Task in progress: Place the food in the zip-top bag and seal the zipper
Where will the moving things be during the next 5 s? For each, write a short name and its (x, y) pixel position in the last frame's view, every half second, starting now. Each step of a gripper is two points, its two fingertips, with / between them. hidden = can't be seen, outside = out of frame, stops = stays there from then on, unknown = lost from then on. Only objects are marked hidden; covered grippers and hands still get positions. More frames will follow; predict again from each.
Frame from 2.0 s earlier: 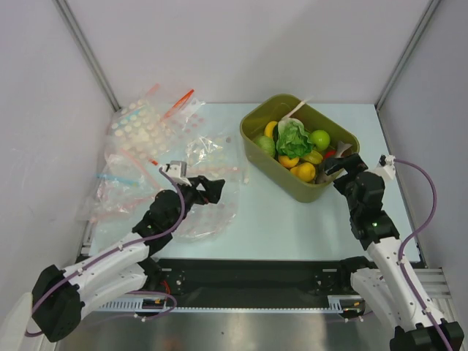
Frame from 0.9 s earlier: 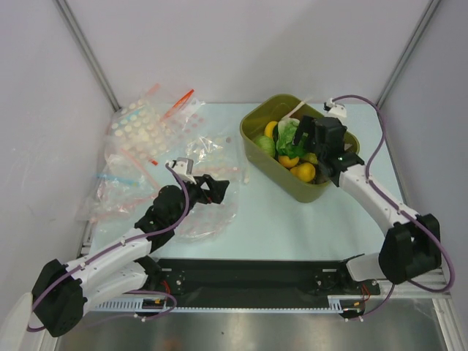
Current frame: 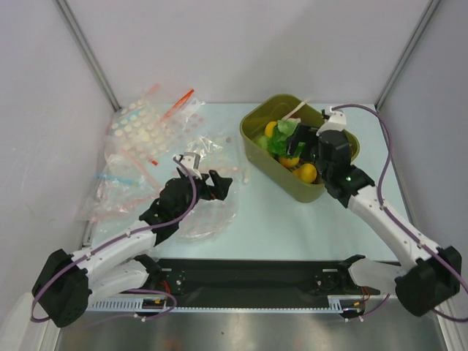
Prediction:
clear zip bag with white dots and white zipper: (214, 157) (213, 158) (213, 158) (211, 158) (210, 161) (209, 162) (209, 162) (207, 160) (206, 160) (214, 159) (229, 160)
clear zip bag with pink dots and pink zipper: (206, 203) (205, 204) (205, 204) (205, 204) (205, 204) (205, 204) (204, 204) (202, 205) (198, 207) (202, 211) (208, 212)
robot's left gripper: (209, 175)/(231, 179) (223, 165)/(248, 172) (235, 172)/(256, 182) (231, 177)/(231, 177) (211, 169)/(227, 172) (223, 176)/(244, 183) (231, 180)/(246, 187) (233, 187)/(233, 187) (228, 179)/(228, 179) (234, 180)/(234, 180) (244, 184)/(244, 184)
robot's right gripper: (289, 139)/(315, 142) (286, 153)/(310, 154) (289, 156)/(313, 158) (289, 156)/(313, 158) (273, 165)/(295, 161) (272, 164)/(294, 161) (274, 163)/(297, 160) (275, 163)/(298, 160) (265, 170)/(285, 165) (255, 178)/(264, 174) (254, 173)/(262, 170)

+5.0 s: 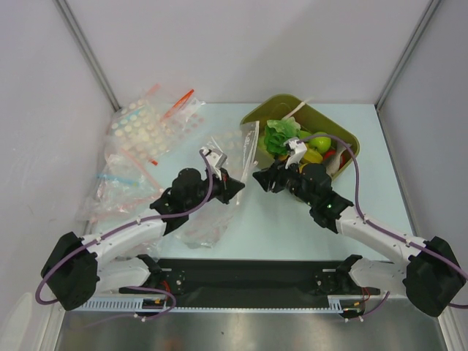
clear zip bag with white dots and white zipper: (229, 160) (240, 164) (244, 165) (271, 153) (300, 143) (301, 144) (301, 144) (297, 145) (282, 148) (280, 150) (271, 155)
clear zip bag with pink dots and pink zipper: (208, 212) (224, 216) (224, 216) (224, 216) (225, 215) (225, 213) (221, 202) (194, 168) (193, 161) (191, 164) (190, 165)
robot's left gripper: (244, 184)/(244, 184) (250, 191)/(250, 191) (251, 192)/(251, 192) (248, 189)/(262, 202) (249, 193)/(270, 211) (239, 229)/(255, 251) (232, 233)/(236, 238) (189, 180)/(197, 181) (185, 161)/(212, 159) (208, 169)/(233, 173) (223, 181)/(246, 186)
robot's right gripper: (254, 173)/(262, 170) (258, 168)/(266, 166) (259, 171)/(263, 170) (272, 165)/(272, 165) (318, 157)/(318, 157) (323, 159)/(323, 159) (324, 159)/(324, 159) (324, 159)/(324, 159) (299, 162)/(299, 162) (298, 161)/(298, 161) (304, 158)/(304, 158)

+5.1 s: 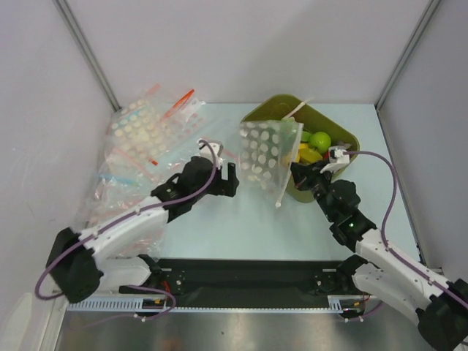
green lettuce head: (282, 136) (282, 136) (282, 136) (282, 136) (282, 136) (282, 136) (282, 136) (282, 136) (285, 135) (294, 133) (293, 139)
clear zip bag with white dots and white zipper: (268, 157) (253, 169) (244, 172) (242, 171) (239, 169) (230, 165) (228, 164) (227, 162) (237, 168) (235, 169) (232, 170)
robot's left gripper: (214, 177)/(238, 181) (234, 177)/(257, 188) (245, 183)/(256, 189) (244, 180)/(244, 180) (221, 173)/(221, 173) (217, 172)/(217, 172) (208, 167)/(208, 167) (218, 171)/(218, 171) (235, 180)/(235, 180) stops
robot's right gripper: (291, 162)/(291, 162) (264, 172)/(264, 172) (252, 176)/(252, 176) (254, 175)/(254, 175) (266, 170)/(271, 170) (259, 168)/(278, 165) (286, 154)/(309, 159) (283, 146)/(306, 152) (276, 141)/(291, 143) (300, 142)/(300, 142) (286, 165)/(286, 165)

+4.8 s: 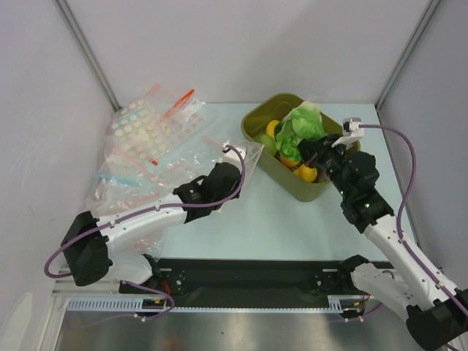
green lettuce head: (300, 132) (282, 151) (264, 170) (256, 175) (250, 178) (241, 180) (239, 186) (234, 191) (233, 192) (235, 206) (239, 202)
clear zip bag with white dots and white zipper: (234, 170) (230, 170) (226, 170) (225, 170) (224, 170) (217, 170) (215, 172) (220, 176) (217, 179) (218, 187) (219, 186)
robot's left gripper: (235, 178)/(235, 178) (234, 178)/(234, 178) (234, 178)/(234, 178) (235, 178)/(235, 178) (232, 178)/(232, 178) (217, 175)/(217, 175) (215, 174)/(215, 174) (223, 179)/(223, 179) (232, 183)/(232, 183) (239, 183)/(239, 183) (228, 174)/(228, 174)
robot's right gripper: (298, 140)/(298, 140) (272, 174)/(272, 174) (263, 184)/(263, 183) (261, 188)/(261, 187) (253, 190)/(253, 190) (244, 190)/(245, 189) (242, 192)/(242, 192) (233, 197)/(233, 196) (232, 196)/(232, 196) (231, 210)/(231, 209) (241, 201)/(241, 200)

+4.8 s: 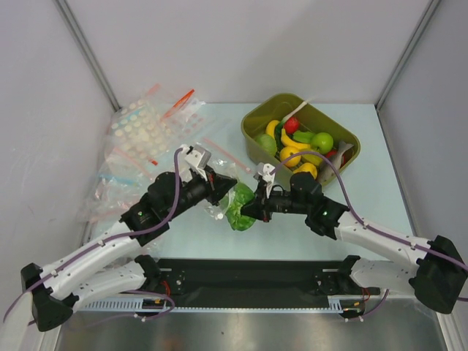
green lettuce head: (238, 205) (240, 197) (249, 186) (249, 184) (238, 190) (232, 192) (229, 194) (228, 196) (229, 193) (231, 193) (233, 195)
clear zip bag with white dots and white zipper: (219, 187) (218, 184) (216, 181) (215, 179) (212, 175) (209, 172) (206, 173) (205, 169) (203, 169) (201, 171) (205, 168)
robot's left gripper: (235, 179)/(235, 179) (216, 171)/(216, 171) (216, 172)/(216, 172) (225, 177)/(225, 177) (215, 172)/(215, 172) (207, 173)/(207, 173) (199, 175)/(199, 175) (201, 174)/(201, 174) (199, 173)/(199, 173) (202, 170)/(202, 170) (201, 168)/(201, 168)
robot's right gripper: (237, 209)/(237, 209) (246, 194)/(246, 194) (251, 190)/(251, 190) (251, 195)/(251, 194) (245, 199)/(245, 198) (239, 202)/(239, 202) (238, 203)/(238, 202) (237, 204)/(237, 204) (236, 204)/(236, 203) (237, 202)/(237, 202) (239, 202)/(239, 201)

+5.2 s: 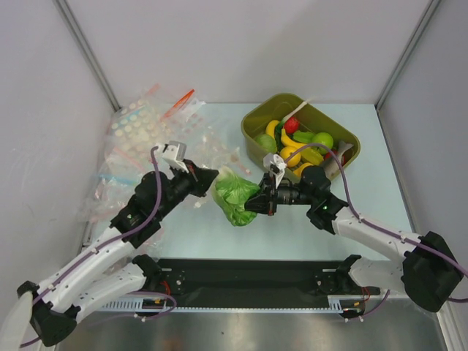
green lettuce head: (234, 196) (233, 203) (244, 189) (261, 175) (251, 180) (260, 171) (256, 170) (246, 173) (243, 224) (234, 212) (225, 195)
clear zip bag with white dots and white zipper: (209, 162) (221, 157) (240, 146) (248, 140) (236, 150) (249, 150) (249, 156) (235, 162) (225, 242) (214, 227) (207, 213)
robot's left gripper: (217, 171)/(217, 171) (229, 177)/(229, 177) (238, 184)/(238, 184) (243, 185)/(243, 185) (245, 188)/(245, 188) (258, 203)/(258, 203) (266, 207)/(266, 207) (259, 203)/(259, 203) (243, 195)/(243, 195) (233, 189)/(233, 189) (221, 182)/(221, 182)
robot's right gripper: (238, 205)/(238, 204) (238, 207)/(238, 207) (247, 193)/(247, 193) (261, 182)/(261, 182) (248, 188)/(248, 187) (246, 188)/(247, 187) (263, 178)/(264, 178) (256, 179)/(260, 176) (242, 186)/(251, 179) (244, 186)/(254, 180) (249, 184)/(257, 180)

